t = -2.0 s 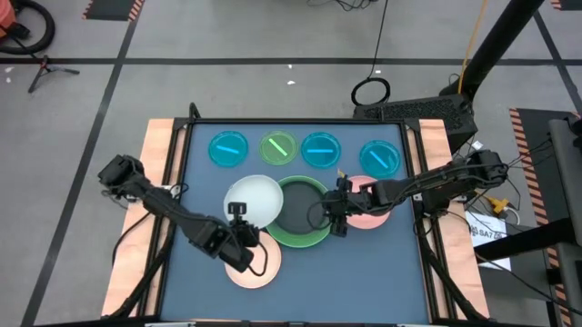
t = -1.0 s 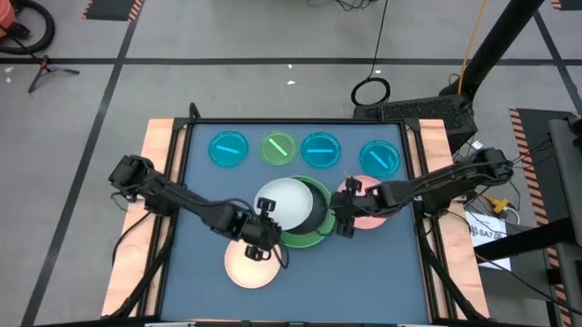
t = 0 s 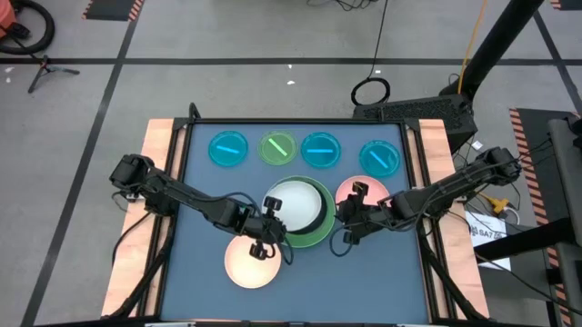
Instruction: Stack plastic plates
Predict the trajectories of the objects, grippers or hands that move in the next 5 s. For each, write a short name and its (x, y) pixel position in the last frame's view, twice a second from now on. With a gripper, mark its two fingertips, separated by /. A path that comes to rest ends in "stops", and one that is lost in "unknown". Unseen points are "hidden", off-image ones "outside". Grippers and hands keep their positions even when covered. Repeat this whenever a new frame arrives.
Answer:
robot's left gripper: (283, 228)/(282, 230) (283, 226)/(281, 232) (270, 226)/(269, 232) (257, 231)/(257, 237) (257, 231)/(256, 237) (256, 232)/(256, 238) (254, 231)/(255, 237) (252, 231)/(252, 237) (253, 231)/(253, 237) (251, 232)/(252, 238) (249, 234)/(249, 239)

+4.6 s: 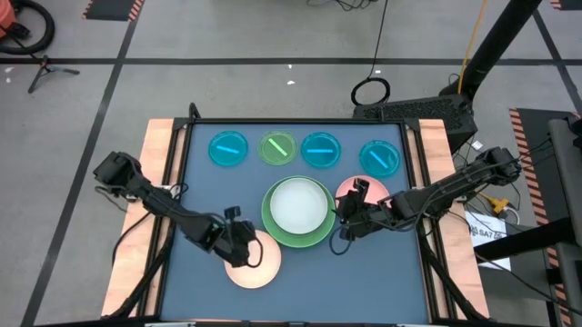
peach plastic plate: (253, 260) (253, 260) (253, 260) (253, 260) (253, 260) (253, 260) (253, 260) (253, 260) (253, 260) (254, 254) (255, 238)
robot's left gripper: (252, 233)/(252, 239) (249, 234)/(249, 239) (248, 233)/(249, 239) (249, 232)/(250, 239) (249, 234)/(250, 237) (247, 228)/(250, 239) (247, 228)/(250, 240) (245, 232)/(248, 243) (243, 232)/(247, 242) (245, 237)/(245, 238) (241, 222)/(241, 223)
robot's right gripper: (332, 208)/(335, 198) (332, 205)/(335, 196) (332, 205)/(335, 196) (332, 205)/(336, 196) (332, 205)/(336, 196) (332, 205)/(336, 196) (332, 205)/(336, 196) (332, 205)/(336, 195) (332, 204)/(335, 195) (332, 204)/(335, 195) (317, 208)/(321, 198)

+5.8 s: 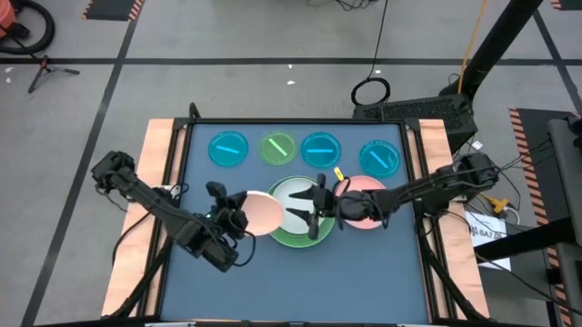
peach plastic plate: (256, 213) (263, 204) (266, 199) (279, 194) (294, 192) (301, 196) (299, 205) stops
pink plastic plate: (363, 202) (363, 202) (363, 202) (363, 202) (363, 202) (363, 202) (363, 202) (363, 202) (363, 202) (363, 202) (349, 196)
robot's left gripper: (247, 192)/(247, 193) (251, 185)/(251, 185) (253, 178)/(255, 181) (251, 169)/(256, 180) (229, 148)/(239, 160) (220, 143)/(232, 152) (219, 138)/(231, 147) stops
robot's right gripper: (287, 207)/(290, 195) (281, 195)/(284, 185) (279, 188)/(279, 186) (290, 184)/(290, 182) (313, 182)/(314, 181) (313, 179)/(318, 175) (315, 184)/(321, 179) (346, 206)/(353, 201) (357, 226)/(362, 218) (359, 229)/(362, 223) (361, 227)/(361, 227)

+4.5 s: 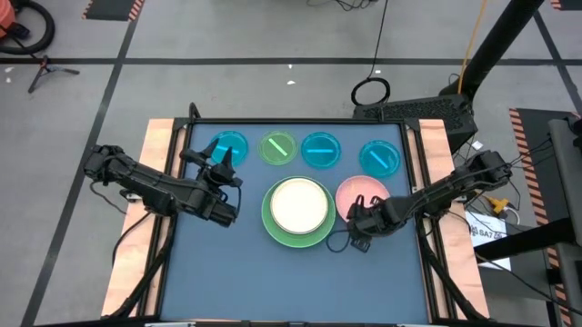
pink plastic plate: (363, 202) (349, 196) (336, 190) (320, 194) (304, 206) (303, 208) (305, 207) (301, 206) stops
robot's left gripper: (219, 138)/(231, 146) (219, 138)/(231, 146) (219, 138)/(231, 146) (219, 138)/(231, 146) (219, 138)/(231, 146) (219, 138)/(231, 146) (219, 138)/(231, 146) (219, 138)/(231, 147) (219, 138)/(231, 147) (220, 148)/(230, 157) (246, 176)/(251, 189)
robot's right gripper: (359, 229)/(362, 223) (361, 227)/(361, 227) (345, 213)/(345, 213) (311, 219)/(311, 219) (309, 221)/(309, 219) (309, 218)/(310, 212) (343, 199)/(345, 194) (330, 204)/(330, 202) (336, 193)/(337, 192) (310, 180)/(311, 179) (306, 174)/(308, 168)

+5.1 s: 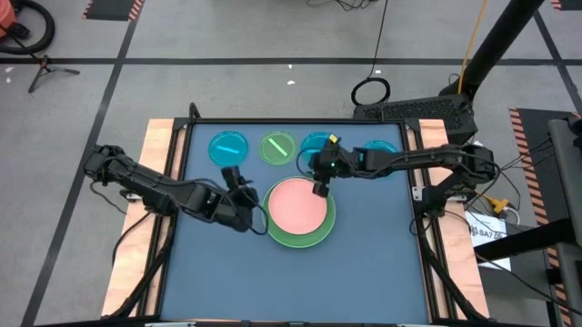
pink plastic plate: (297, 205) (297, 205) (297, 205) (297, 205) (297, 205) (302, 202) (334, 199) (358, 199) stops
robot's left gripper: (253, 181)/(256, 194) (279, 192)/(277, 206) (276, 183)/(275, 197) (277, 181)/(276, 195) stops
robot's right gripper: (307, 172)/(309, 165) (325, 145)/(330, 141) (306, 175)/(307, 169) (302, 184)/(303, 178) (300, 181)/(300, 180) (304, 174)/(304, 174) (348, 167)/(348, 167) (375, 177)/(375, 177) (376, 178)/(376, 178) (376, 178)/(378, 176) (372, 176)/(376, 173)

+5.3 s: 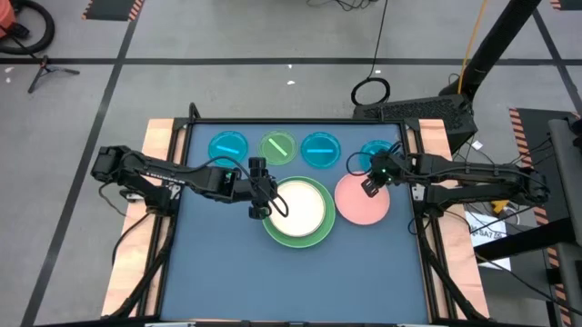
peach plastic plate: (297, 208) (297, 208) (297, 208) (297, 208) (296, 208) (296, 206) (296, 202) (319, 182) (344, 160) stops
robot's left gripper: (275, 178)/(275, 191) (274, 178)/(273, 192) (264, 177)/(264, 190) (250, 169)/(252, 183) (239, 158)/(244, 172) stops
robot's right gripper: (368, 176)/(371, 173) (353, 181)/(356, 178) (345, 181)/(348, 177) (318, 185)/(320, 181) (301, 185)/(302, 180) (301, 180)/(302, 177) (302, 175)/(302, 175) (303, 157)/(303, 157) (350, 140)/(350, 140) (358, 143)/(358, 143) (346, 163)/(346, 163)

